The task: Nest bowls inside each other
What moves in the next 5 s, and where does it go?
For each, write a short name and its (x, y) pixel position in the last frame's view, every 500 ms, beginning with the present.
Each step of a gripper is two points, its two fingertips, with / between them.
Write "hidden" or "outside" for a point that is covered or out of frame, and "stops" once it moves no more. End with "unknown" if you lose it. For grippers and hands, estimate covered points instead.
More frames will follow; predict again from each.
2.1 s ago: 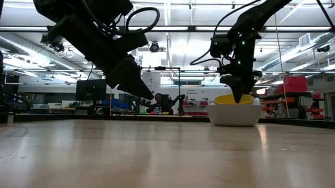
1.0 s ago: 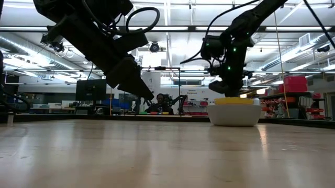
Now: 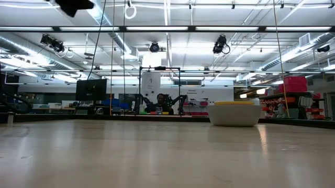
robot's left gripper: (95, 6)/outside (60, 24)/(48, 13) (61, 16)/(49, 4) outside outside (45, 3)/outside outside (14, 2)/outside (66, 31)/(49, 21) stops
robot's right gripper: outside outside outside outside outside outside outside outside outside outside (310, 31)/(308, 32)

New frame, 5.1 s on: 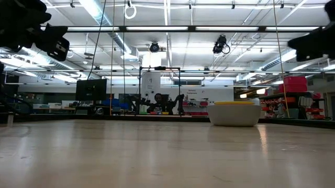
robot's left gripper: (66, 30)/(51, 19) (67, 35)/(51, 25) (65, 37)/(50, 27) (68, 38)/(53, 28) (58, 19)/(37, 8) (59, 5)/outside (74, 35)/(62, 26) (85, 41)/(76, 33) (83, 40)/(73, 31) stops
robot's right gripper: (292, 42)/(291, 42) (297, 44)/(296, 45) (332, 10)/(330, 11) (328, 15)/(326, 16) outside outside outside outside outside (291, 33)/(290, 33) (294, 32)/(293, 32)

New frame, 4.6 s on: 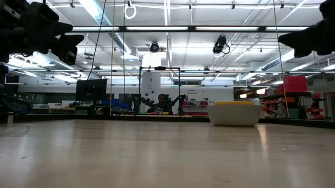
robot's right gripper: (281, 38)/(281, 38) (301, 29)/(300, 30) stops

